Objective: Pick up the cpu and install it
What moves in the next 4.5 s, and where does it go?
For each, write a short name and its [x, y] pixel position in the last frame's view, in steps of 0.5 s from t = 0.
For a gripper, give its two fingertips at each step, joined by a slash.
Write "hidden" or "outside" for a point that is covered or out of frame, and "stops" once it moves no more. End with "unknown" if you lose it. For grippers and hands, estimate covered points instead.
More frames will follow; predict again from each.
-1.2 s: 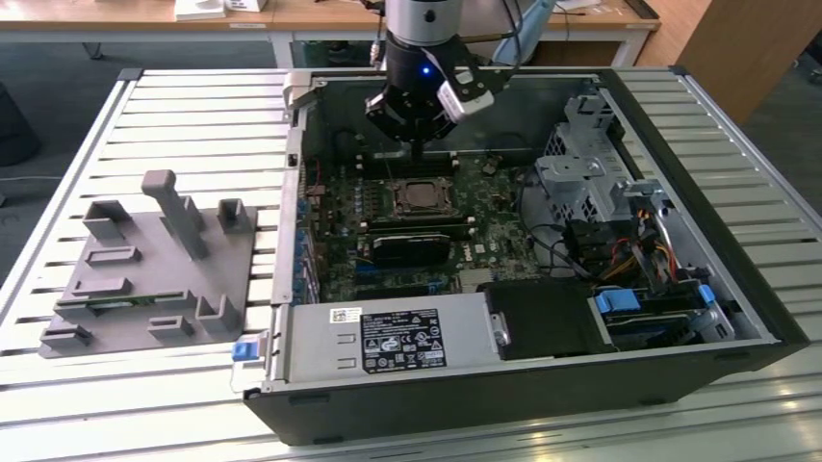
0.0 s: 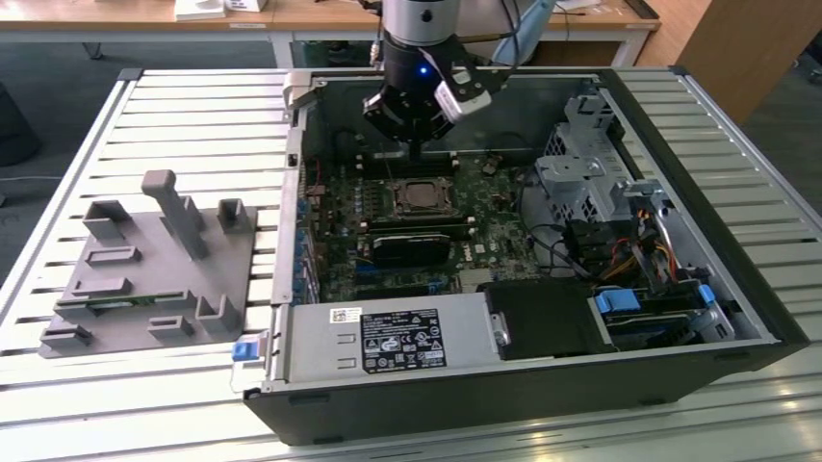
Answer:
gripper: [413, 170]/[412, 170] [406, 171]/[406, 171] [397, 171]/[397, 171] [397, 171]/[396, 171] [397, 171]/[396, 171] [396, 171]/[395, 171] [393, 171]/[392, 171] stops

